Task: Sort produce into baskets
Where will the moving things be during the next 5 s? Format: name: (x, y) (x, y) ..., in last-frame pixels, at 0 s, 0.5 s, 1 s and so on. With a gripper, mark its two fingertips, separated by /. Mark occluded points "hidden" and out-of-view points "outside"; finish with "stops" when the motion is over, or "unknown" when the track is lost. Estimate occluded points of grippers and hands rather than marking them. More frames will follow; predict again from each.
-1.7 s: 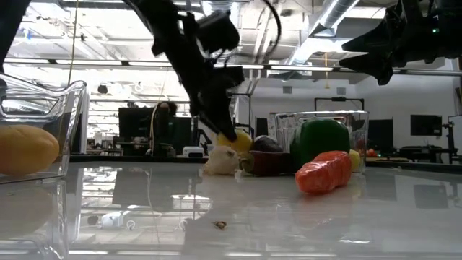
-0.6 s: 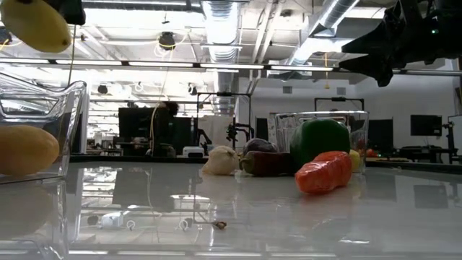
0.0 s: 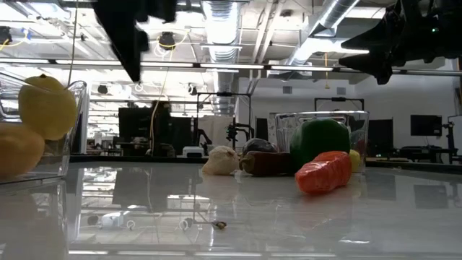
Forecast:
white garlic bulb: (222, 161) (215, 161) (209, 161) (203, 161) (196, 160) (188, 160) (186, 160) (186, 160) (227, 119) hidden hidden
robot's left gripper: (141, 84)/(135, 70) (210, 130)/(208, 136) (236, 136)/(234, 142) (228, 163)/(223, 170) (222, 160)/(220, 163) (214, 128)/(212, 132) (204, 159)/(195, 169) (201, 162)/(196, 167) (237, 124)/(236, 126) (287, 66)/(292, 66) (293, 82)/(304, 79)

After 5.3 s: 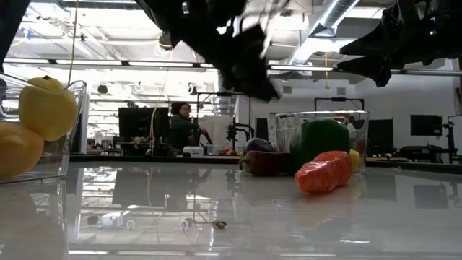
round purple vegetable: (260, 154) (260, 154) (256, 153) (262, 108) (281, 100) hidden hidden hidden hidden hidden hidden
yellow corn cob: (331, 160) (331, 160) (331, 160) (331, 160) (331, 160) (327, 159) (322, 156) (317, 154) stops
robot's left gripper: (270, 101)/(280, 99) (256, 136)/(269, 135) (256, 158)/(267, 162) (253, 111)/(265, 112) (281, 93)/(295, 86) (278, 98)/(294, 94) (257, 120)/(271, 119) (272, 107)/(285, 101) (244, 119)/(260, 118) (241, 139)/(256, 140) (244, 157)/(258, 161)

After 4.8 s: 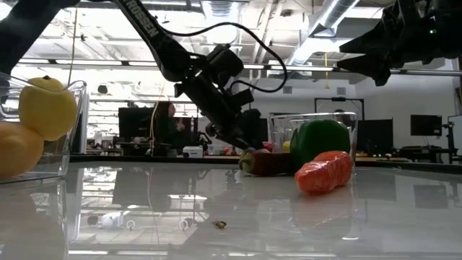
green lime: (253, 160) (240, 159) (197, 112) (153, 66) (94, 32) (19, 81) (0, 121) stops
dark red chili pepper: (274, 163) (274, 163) (275, 163) (275, 164) (276, 164) (276, 164) (276, 164) (276, 164) (276, 164) (284, 125) (296, 95)
green bell pepper: (320, 147) (320, 147) (320, 147) (320, 147) (320, 147) (320, 147) (320, 147) (320, 147) (320, 147) (335, 148) (349, 148)
robot's left gripper: (247, 150)/(262, 152) (245, 159)/(254, 161) (252, 140)/(259, 141) (227, 95)/(227, 87) (85, 42)/(71, 12) (51, 63)/(27, 26) (202, 109)/(208, 100) (258, 142)/(271, 143) (260, 163)/(273, 168) (257, 128)/(262, 129) (278, 96)/(285, 93)

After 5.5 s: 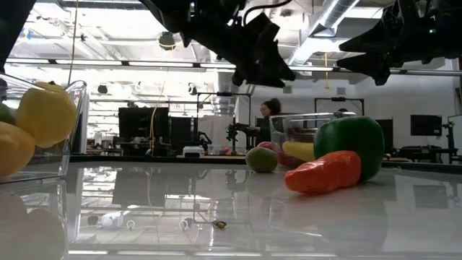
yellow lemon: (46, 115) (46, 115) (46, 115) (46, 115) (46, 115) (45, 121) (42, 131) (35, 145) (27, 152) stops
green lime: (261, 160) (261, 160) (261, 160) (261, 160) (255, 134) (190, 120) (85, 113) (21, 115) (29, 123) stops
dark red chili pepper: (318, 134) (321, 143) stops
robot's left gripper: (285, 85)/(294, 79) (259, 117)/(271, 114) (259, 136)/(275, 136) (264, 155)/(278, 158) (263, 158)/(269, 160) (190, 56)/(182, 32) (53, 60)/(35, 39) (63, 88)/(42, 61) (154, 69)/(145, 24) (256, 115)/(258, 103) (324, 82)/(341, 66)

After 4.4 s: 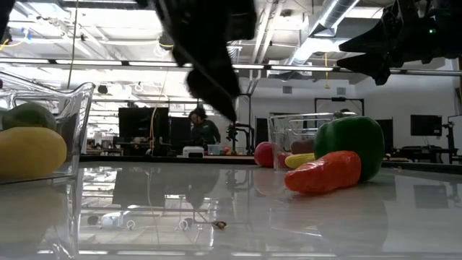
green bell pepper: (349, 148) (349, 148) (349, 148) (350, 148) (347, 131) (326, 102) (301, 112) (295, 129) (294, 135) stops
robot's left gripper: (236, 119)/(237, 98) (316, 75)/(332, 64) (340, 111)/(360, 100) (351, 135)/(378, 128) (349, 138)/(372, 137) (323, 62)/(340, 56) (300, 91)/(320, 82) (255, 108)/(265, 107) (249, 128)/(254, 129) (263, 136)/(268, 138) (266, 150)/(271, 154)
robot's right gripper: (339, 48)/(337, 63) (339, 49)/(338, 64) (344, 44)/(341, 60) (345, 43)/(343, 58) (345, 44)/(343, 59) (349, 40)/(347, 56) (349, 42)/(346, 58) (349, 45)/(346, 60) stops

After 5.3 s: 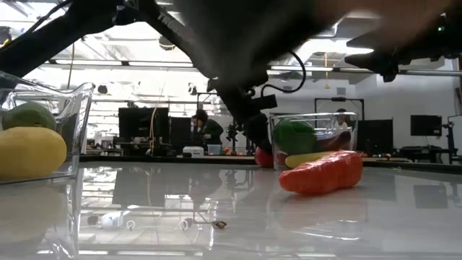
red strawberry: (267, 155) (256, 123) (192, 82) (114, 39) (45, 64) (43, 65) hidden hidden hidden hidden hidden
orange carrot: (324, 174) (324, 174) (324, 174) (324, 174) (324, 174) (324, 174) (324, 174) (324, 174) (323, 174) (307, 173) (260, 171)
robot's left gripper: (268, 150)/(272, 154) (255, 121)/(258, 123) (238, 78)/(235, 52) (138, 55)/(125, 12) (64, 66)/(40, 48) (63, 71)/(44, 50) (35, 51)/outside (209, 64)/(214, 36) (305, 112)/(332, 100) (320, 162)/(350, 167) (304, 172)/(315, 178)

